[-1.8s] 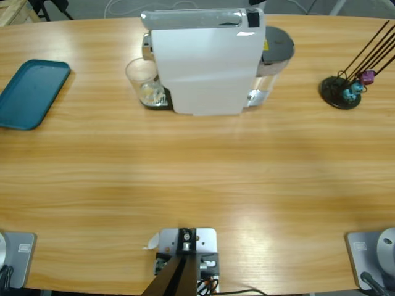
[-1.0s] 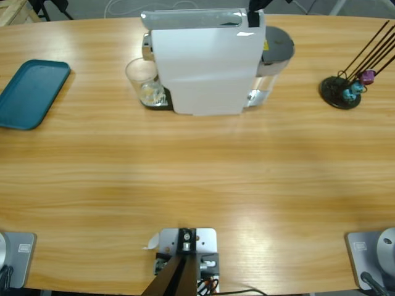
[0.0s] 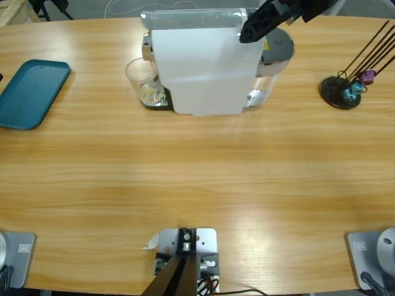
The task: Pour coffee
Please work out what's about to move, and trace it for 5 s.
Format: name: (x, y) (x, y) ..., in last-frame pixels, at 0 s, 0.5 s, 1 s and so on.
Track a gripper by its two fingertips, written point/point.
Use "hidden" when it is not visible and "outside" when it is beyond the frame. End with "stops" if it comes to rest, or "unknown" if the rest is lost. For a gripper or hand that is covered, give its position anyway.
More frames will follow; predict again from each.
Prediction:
left gripper: (2, 77)/(0, 62) (6, 78)/(0, 62) (11, 80)/(0, 63) (20, 83)/(0, 65) (33, 93)/(2, 73) (43, 96)/(13, 75) (49, 95)/(17, 74) (51, 95)/(20, 74) (53, 94)/(23, 75) (56, 96)/(24, 75) (59, 96)/(28, 76)
right gripper: (240, 42)/(242, 37) (244, 43)/(246, 38) (277, 59)/(301, 37) (313, 111)/(347, 76) (323, 137)/(354, 101) (322, 135)/(352, 102) (317, 138)/(345, 104) (314, 139)/(341, 105) (310, 141)/(338, 107) stops

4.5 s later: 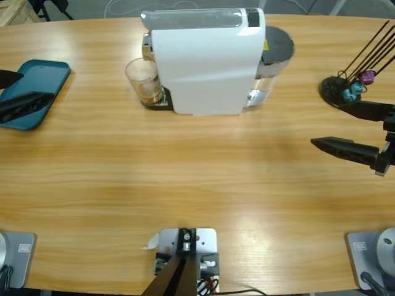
clear glass cup: (145, 81) (145, 81) (145, 81) (145, 81) (145, 81) (145, 81) (145, 81) (146, 82) (134, 80) (83, 75) (31, 75)
left gripper: (56, 96)/(24, 75) (59, 96)/(28, 76) (63, 96)/(32, 77) (67, 97)/(36, 78) (117, 97)/(93, 75) (142, 98)/(120, 73) (151, 88)/(128, 67) (159, 85)/(138, 67) (148, 83)/(129, 68) (98, 75)/(77, 65) (44, 69)/(24, 62)
right gripper: (310, 141)/(338, 107) (310, 141)/(338, 107) (310, 141)/(338, 107) (310, 141)/(338, 107) (309, 141)/(336, 108) (309, 141)/(336, 108) (307, 142)/(334, 109) (305, 144)/(332, 111) (304, 144)/(331, 112) stops

